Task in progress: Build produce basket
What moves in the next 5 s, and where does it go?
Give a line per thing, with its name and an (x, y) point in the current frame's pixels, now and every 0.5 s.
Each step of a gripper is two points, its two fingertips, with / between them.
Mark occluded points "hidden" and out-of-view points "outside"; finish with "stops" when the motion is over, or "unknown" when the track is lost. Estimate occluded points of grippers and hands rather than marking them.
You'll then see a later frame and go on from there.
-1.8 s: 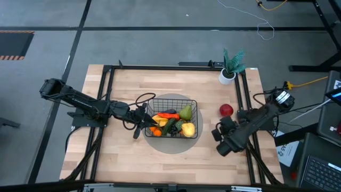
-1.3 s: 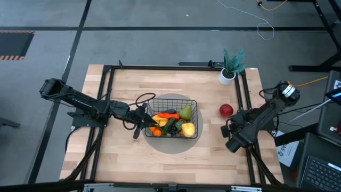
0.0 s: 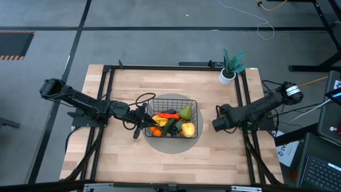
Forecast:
robot's right gripper: (226, 121)/(230, 119) (229, 119)/(233, 118) (228, 119)/(231, 117) (227, 118)/(231, 116) (226, 117)/(232, 114) (226, 118)/(232, 115) (225, 118)/(231, 115) (226, 117)/(230, 114) (227, 115)/(228, 114) (224, 116)/(224, 116) (210, 100)/(210, 100)

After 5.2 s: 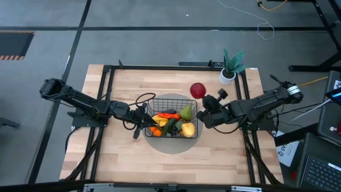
red pomegranate: (198, 91) (180, 107) (175, 106) (174, 110) (174, 110) (175, 110) stops
robot's right gripper: (204, 97)/(204, 97) (189, 110)/(189, 110) (183, 109)/(183, 108) (182, 111)/(183, 107) (184, 111)/(185, 107) (192, 120)/(192, 117) (191, 121)/(192, 117) (194, 119)/(194, 115) (212, 133)/(211, 128) (210, 127)/(211, 124) (200, 117)/(202, 114)

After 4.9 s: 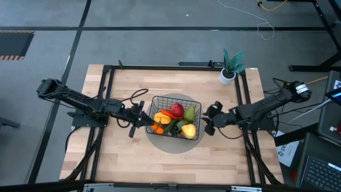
robot's left gripper: (155, 122)/(155, 124) (155, 122)/(155, 124) (155, 122)/(154, 124) (148, 119)/(147, 121) (143, 112)/(143, 113) (142, 113)/(142, 115) (139, 114)/(138, 115) (135, 113)/(135, 114) stops
robot's right gripper: (202, 119)/(203, 116) (198, 110)/(200, 107) (199, 105)/(200, 102) (204, 103)/(205, 99) (206, 102)/(207, 98) (207, 103)/(209, 99) (207, 103)/(209, 99) (208, 103)/(209, 99) (208, 103)/(209, 100) (207, 111)/(207, 107) (211, 116)/(210, 113)

